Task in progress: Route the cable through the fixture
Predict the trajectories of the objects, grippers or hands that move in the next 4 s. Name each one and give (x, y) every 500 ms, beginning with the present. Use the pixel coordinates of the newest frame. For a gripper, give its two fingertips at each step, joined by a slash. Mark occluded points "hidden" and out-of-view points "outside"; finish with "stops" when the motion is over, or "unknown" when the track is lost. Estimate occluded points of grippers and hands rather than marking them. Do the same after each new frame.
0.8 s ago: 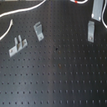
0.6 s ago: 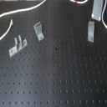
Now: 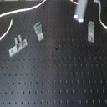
white cable with red band: (99, 8) (93, 11) (92, 12) (92, 12) (91, 12) (90, 13) (89, 13) (86, 19) (85, 20)
robot gripper: (96, 2)/(98, 1) (89, 6)/(90, 4) (89, 8)/(90, 6) (88, 10)/(90, 8) (90, 12)/(92, 11) (92, 16)/(94, 14) (93, 18)/(95, 17) (86, 21)/(88, 19) (84, 22)/(86, 20)

